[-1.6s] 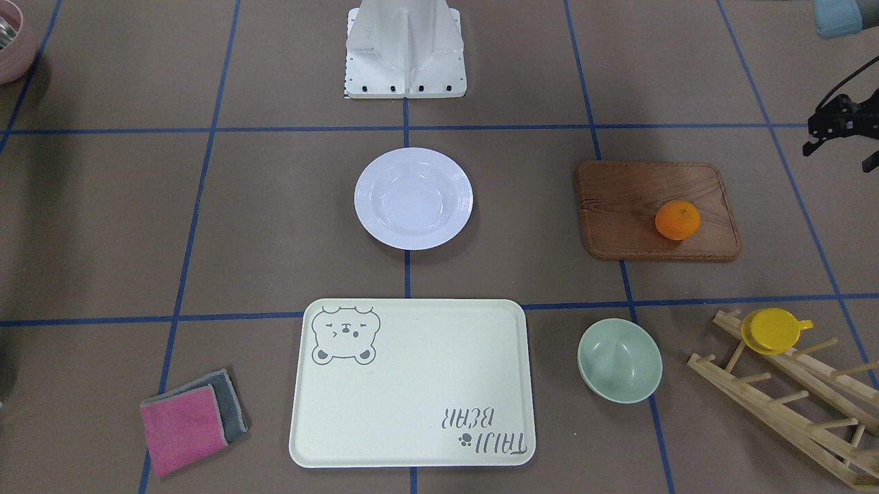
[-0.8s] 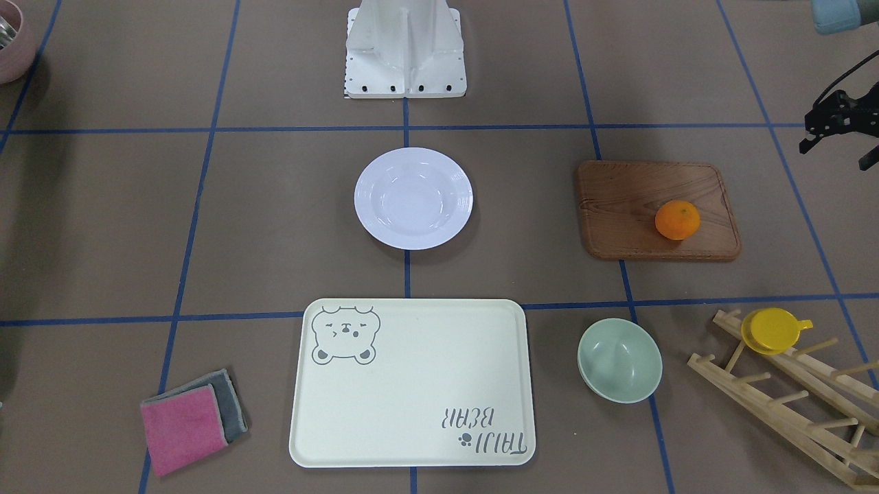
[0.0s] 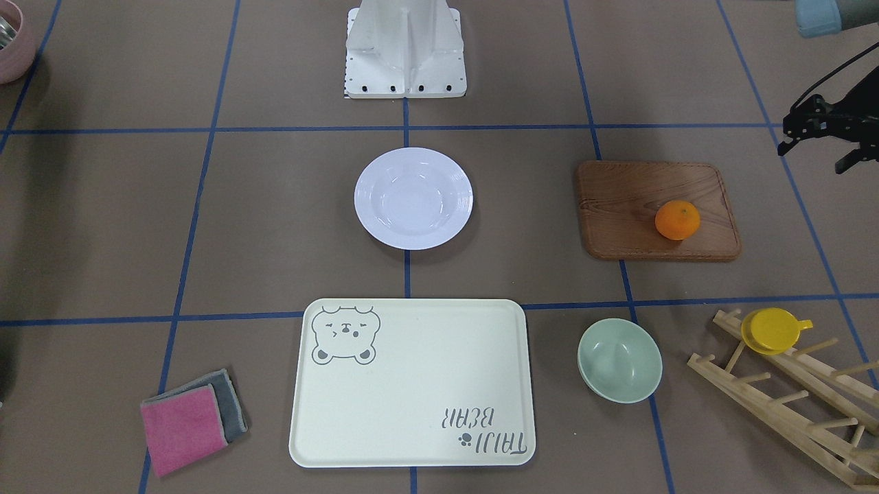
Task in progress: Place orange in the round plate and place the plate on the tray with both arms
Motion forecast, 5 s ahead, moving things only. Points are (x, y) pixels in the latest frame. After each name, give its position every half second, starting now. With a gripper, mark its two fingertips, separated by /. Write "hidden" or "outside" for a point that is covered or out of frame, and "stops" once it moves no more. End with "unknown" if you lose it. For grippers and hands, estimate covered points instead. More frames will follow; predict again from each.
orange: (677, 220) (677, 220) (677, 220) (677, 220) (675, 220) (673, 220) (670, 219) (640, 214) (569, 202) (498, 191) (442, 188)
robot's left gripper: (824, 172)/(770, 155) (768, 188)/(717, 168) (724, 223)/(675, 203) (708, 230)/(662, 210) (703, 231)/(657, 211) (698, 229)/(653, 209) (692, 228)/(652, 210) (664, 229)/(629, 212) (569, 222)/(531, 209) (482, 192)/(444, 182) (440, 198)/(402, 192)

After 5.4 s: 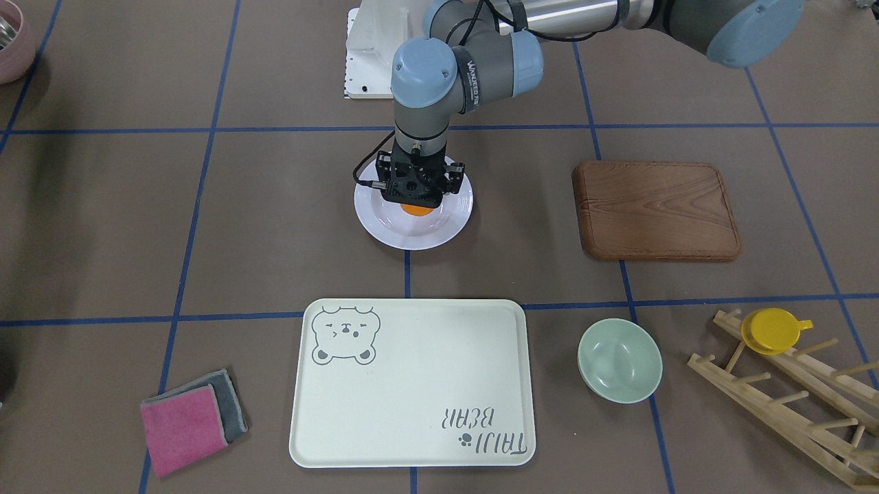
robot's left gripper: (438, 201)/(401, 195) (439, 200)/(402, 194) (435, 197)/(398, 190) (432, 199)/(396, 192) (434, 198)/(394, 191) (442, 191)/(396, 180) (516, 187)/(466, 170) (545, 199)/(493, 182) (562, 206)/(509, 190) (606, 218)/(551, 202) (645, 228)/(588, 211)
robot's right gripper: outside outside outside outside outside outside (34, 179)/outside (125, 196)/(81, 230) (216, 218)/(170, 239) (309, 195)/(278, 210) (350, 162)/(330, 177)

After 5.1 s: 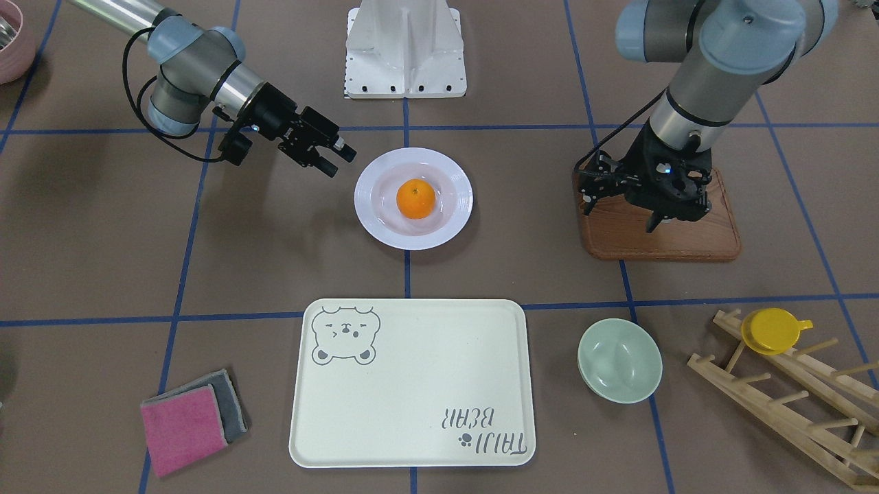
orange: (416, 199) (416, 199) (418, 200) (420, 200) (422, 201) (423, 202) (426, 203) (431, 205) (437, 207) (434, 290) (427, 368)
white round plate: (413, 198) (413, 198) (416, 199) (419, 200) (421, 201) (422, 202) (423, 201) (427, 199) (430, 197) (430, 277) (425, 354)
robot's right gripper: (353, 158)/(335, 173) (363, 152)/(347, 167) (371, 162)/(356, 176) (374, 172)/(362, 184) (377, 177)/(365, 187) (379, 182)/(369, 191) (383, 187)/(373, 195) (381, 190)/(380, 191) (386, 182)/(386, 183) (376, 239)/(375, 240) (384, 331)/(383, 331)

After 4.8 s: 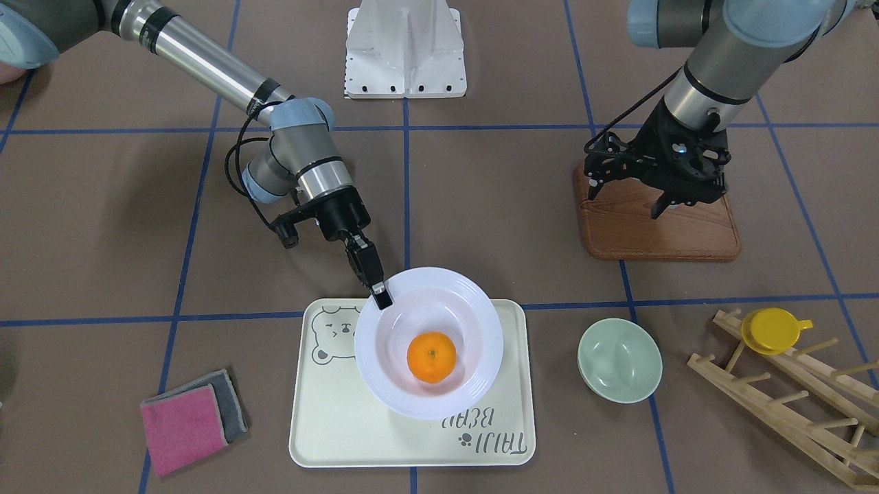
orange: (431, 357) (420, 387) stops
white round plate: (429, 343) (419, 372) stops
robot's left gripper: (652, 214)/(594, 196) (651, 212)/(593, 194) (650, 211)/(592, 194) (651, 211)/(593, 193) (665, 211)/(608, 194) (706, 212)/(648, 193) (772, 209)/(711, 188) (861, 187)/(798, 165) outside/(836, 155) stops
robot's right gripper: (386, 308)/(385, 308) (380, 340)/(379, 339) (376, 320)/(370, 317) (353, 257)/(345, 260) (301, 263)/(269, 276) (146, 259)/(100, 285) (23, 255)/outside outside outside outside outside

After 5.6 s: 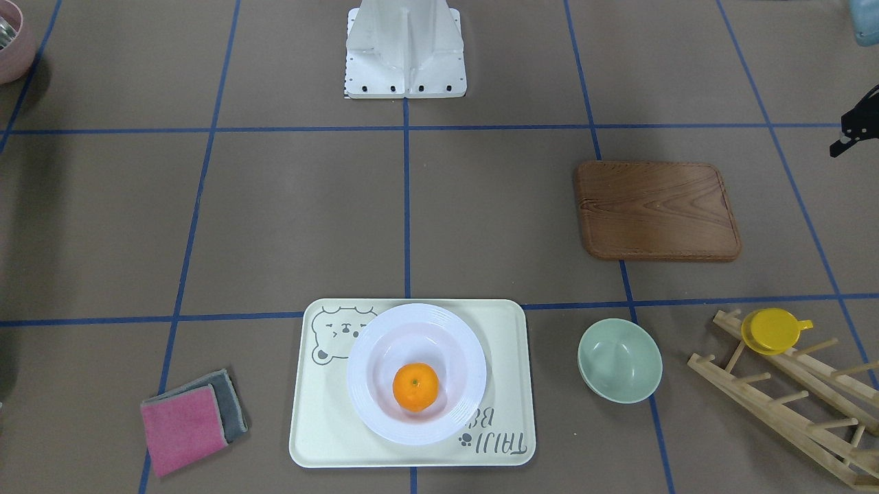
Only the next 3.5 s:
robot's left gripper: outside/(835, 153) outside/(834, 153) outside/(826, 129) (874, 164)/(816, 142) (870, 171)/(812, 150) (871, 189)/(812, 166) (873, 193)/(813, 170) (872, 196)/(812, 173)

